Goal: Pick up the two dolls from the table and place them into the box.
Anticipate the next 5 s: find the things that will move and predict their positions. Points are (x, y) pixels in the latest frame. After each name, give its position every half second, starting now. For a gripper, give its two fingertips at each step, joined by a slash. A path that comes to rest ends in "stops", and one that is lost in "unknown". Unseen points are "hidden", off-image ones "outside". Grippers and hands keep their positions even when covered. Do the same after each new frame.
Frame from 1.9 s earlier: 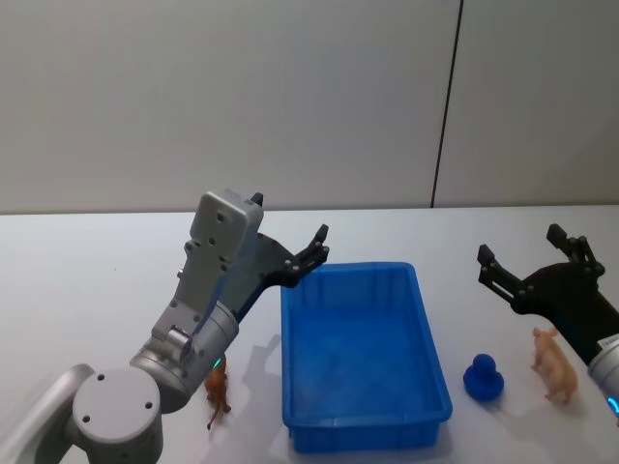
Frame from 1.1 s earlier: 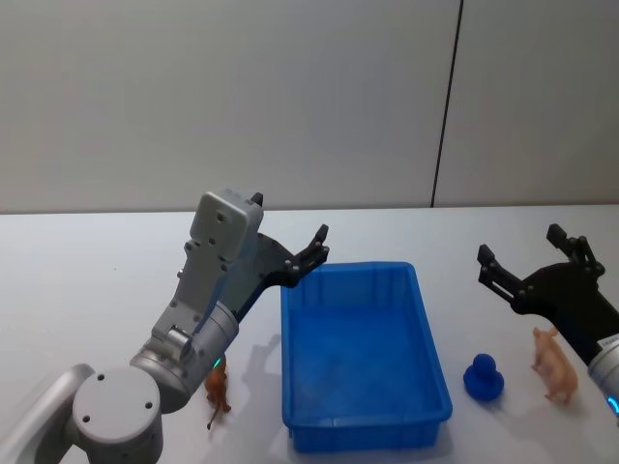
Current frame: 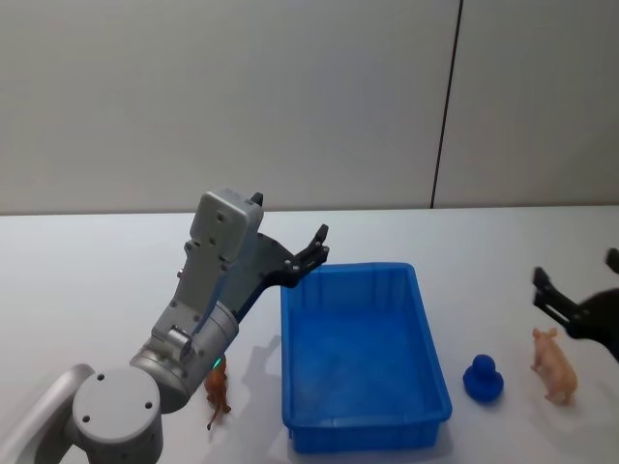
pink toy pig: (554, 365) (554, 365) (554, 365) (554, 365) (554, 365) (548, 363) (539, 361) (523, 336) (505, 295) (471, 292) (425, 315)
robot's right gripper: (539, 278)/(608, 259) (602, 324)/outside (589, 360)/outside (542, 370)/(603, 348) (527, 381)/(586, 360) (512, 377)/(562, 358) (517, 371)/(544, 361) (518, 357)/(545, 347) (496, 305)/(523, 292) (436, 271)/(462, 255) (379, 287)/(402, 268)

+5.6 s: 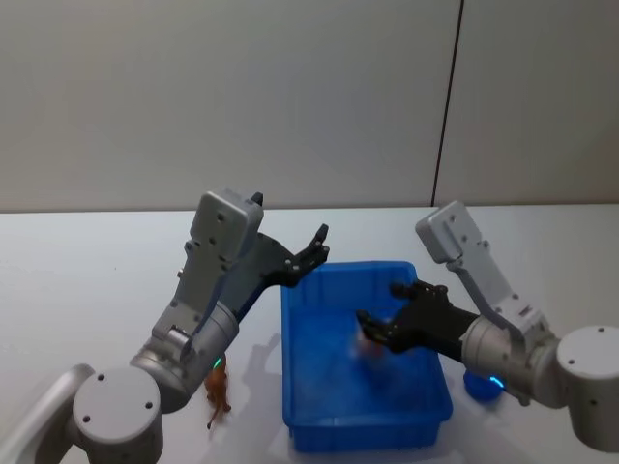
pink toy pig: (370, 343) (327, 392) stops
robot's right gripper: (362, 318)/(393, 293) (355, 330)/(400, 292) (403, 312)/(451, 280) (479, 360)/(532, 335) (509, 394)/(563, 368) (508, 403)/(562, 376) (489, 411)/(541, 385) (467, 401)/(516, 375) (458, 403)/(507, 378) (458, 402)/(498, 381) (464, 397)/(501, 379)

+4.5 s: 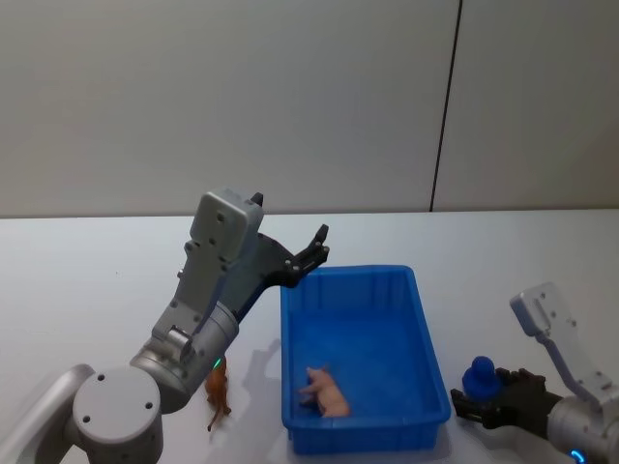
blue toy duck: (484, 379) (486, 378) (492, 372) (496, 363) (501, 353) (493, 304) (461, 266) (427, 280) (403, 317) (367, 345) (345, 362)
robot's right gripper: (458, 402)/(498, 381) (464, 397)/(501, 379) (476, 389)/(509, 374) (481, 385)/(509, 373) (485, 371)/(509, 361) (483, 313)/(503, 303) (440, 269)/(456, 259) (412, 294)/(426, 285) (398, 335)/(421, 318) (386, 351)/(429, 321) (393, 310)/(442, 278)

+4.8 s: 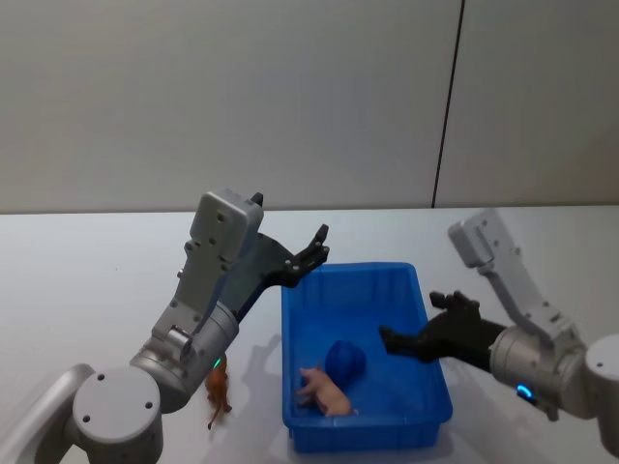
robot's left gripper: (260, 195)/(321, 227) (260, 195)/(321, 227) (260, 195)/(321, 227) (255, 195)/(317, 227) (227, 217)/(289, 245) (197, 265)/(258, 290) (175, 323)/(236, 344) (173, 355)/(233, 371) (177, 361)/(236, 374) (178, 357)/(236, 369) (185, 356)/(242, 367)
robot's right gripper: (386, 334)/(433, 301) (415, 289)/(467, 262) (476, 273)/(532, 259) (532, 269)/(591, 266) (550, 269)/(610, 270) (556, 269)/(616, 271) stops

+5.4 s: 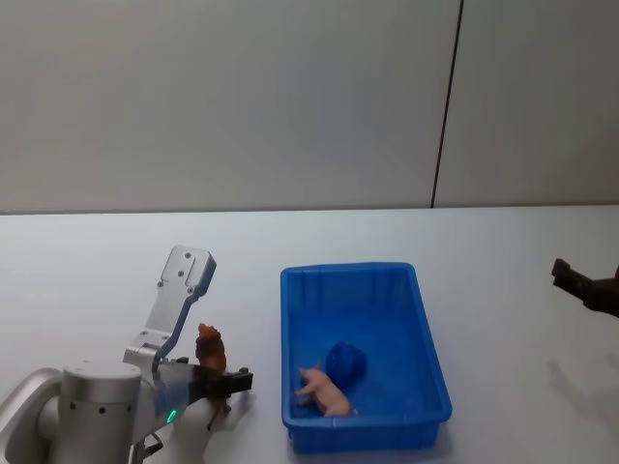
brown toy lion: (214, 369) (213, 369) (207, 368) (212, 349) (226, 299) (260, 247) (309, 241) (362, 289) (398, 372) (392, 370) (392, 370)
robot's left gripper: (185, 360)/(242, 371) (189, 364)/(234, 372) (196, 365)/(225, 371) (199, 350)/(226, 356) (212, 289)/(240, 297) (253, 235)/(280, 246) (307, 223)/(332, 237) (350, 256)/(372, 272) (353, 266)/(392, 294) (335, 237)/(381, 268) (289, 192)/(342, 222)

